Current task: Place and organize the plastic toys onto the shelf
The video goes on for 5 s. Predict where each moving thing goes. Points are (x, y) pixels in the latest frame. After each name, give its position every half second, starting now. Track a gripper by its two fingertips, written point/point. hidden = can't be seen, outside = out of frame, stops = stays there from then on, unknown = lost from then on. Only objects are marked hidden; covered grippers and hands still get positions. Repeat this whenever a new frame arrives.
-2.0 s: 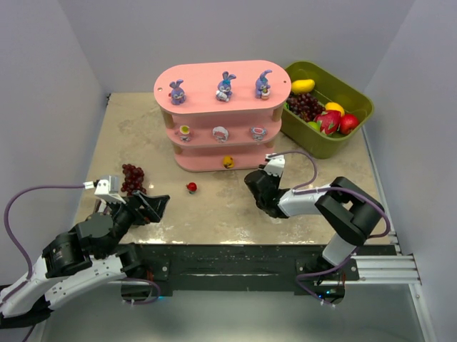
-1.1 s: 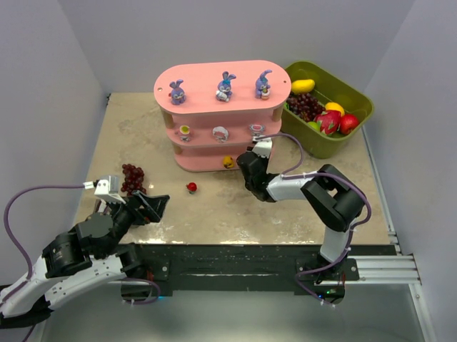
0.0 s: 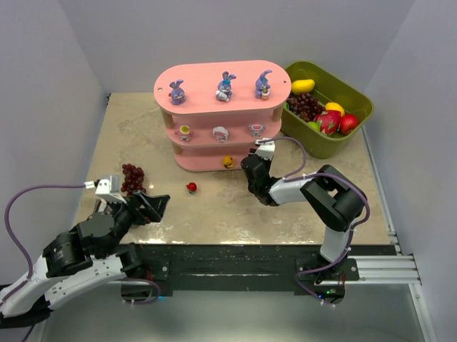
robot's right gripper: (255, 158)/(262, 159) (255, 158)/(262, 159) (257, 160)/(265, 162) (257, 159)/(265, 160) (258, 156)/(265, 158) (254, 155)/(268, 159) (252, 159)/(270, 162) (253, 162)/(272, 164) (265, 165)/(265, 165) stops

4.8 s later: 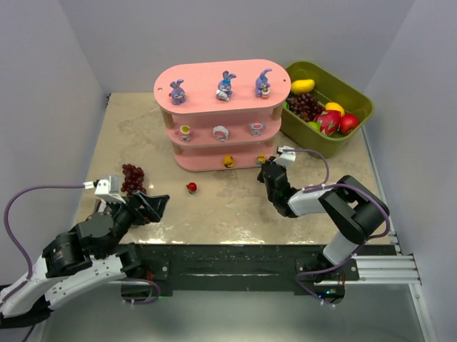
robot's left gripper: (146, 195)/(167, 195) (146, 195)/(167, 195) (146, 195)/(168, 195) (156, 194)/(181, 194) (176, 202)/(200, 204) (179, 197)/(200, 199) (175, 190)/(194, 190) (173, 189)/(193, 187) (172, 189)/(192, 187) (174, 190)/(194, 188) (178, 193)/(199, 190)
robot's right gripper: (264, 164)/(264, 164) (261, 162)/(261, 162) (261, 159)/(261, 159) (266, 159)/(270, 161) (262, 164)/(277, 170) (257, 171)/(263, 173) (211, 199)/(211, 199) (188, 199)/(188, 199) (189, 193)/(189, 193) (196, 190)/(196, 190) (209, 196)/(214, 196)

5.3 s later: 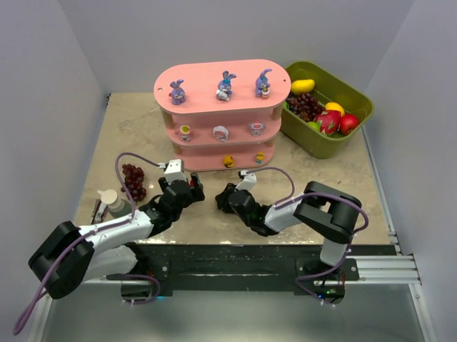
small red-haired figurine: (192, 183) hidden hidden hidden hidden hidden hidden hidden hidden hidden (191, 160)
robot's left gripper: (180, 187)/(200, 184) (184, 185)/(198, 182) (187, 182)/(201, 180) (187, 183)/(199, 181) (189, 181)/(198, 179) (188, 179)/(197, 177) (187, 171)/(195, 169) (186, 163)/(194, 161) (185, 160)/(193, 158) (186, 159)/(194, 157) (184, 158)/(196, 155)
robot's right gripper: (216, 197)/(222, 197) (222, 198)/(227, 199) (224, 198)/(228, 198) (226, 196)/(230, 197) (227, 196)/(230, 197) (228, 196)/(230, 196) (229, 196)/(231, 196) (231, 195)/(232, 196) stops

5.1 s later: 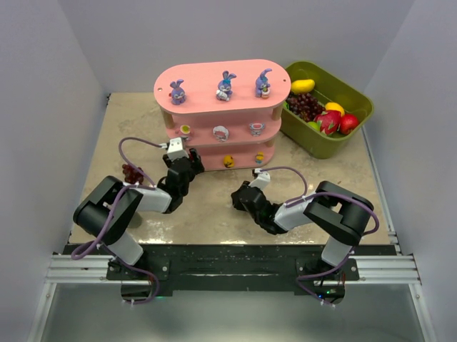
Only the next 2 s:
robot's left gripper: (182, 158)/(198, 155) (176, 160)/(197, 155) (161, 165)/(182, 157) (148, 165)/(170, 156) (143, 171)/(166, 162)
robot's right gripper: (233, 194)/(234, 194) (233, 194)/(235, 194) (236, 190)/(250, 192) (259, 164)/(280, 169) (270, 165)/(293, 169)

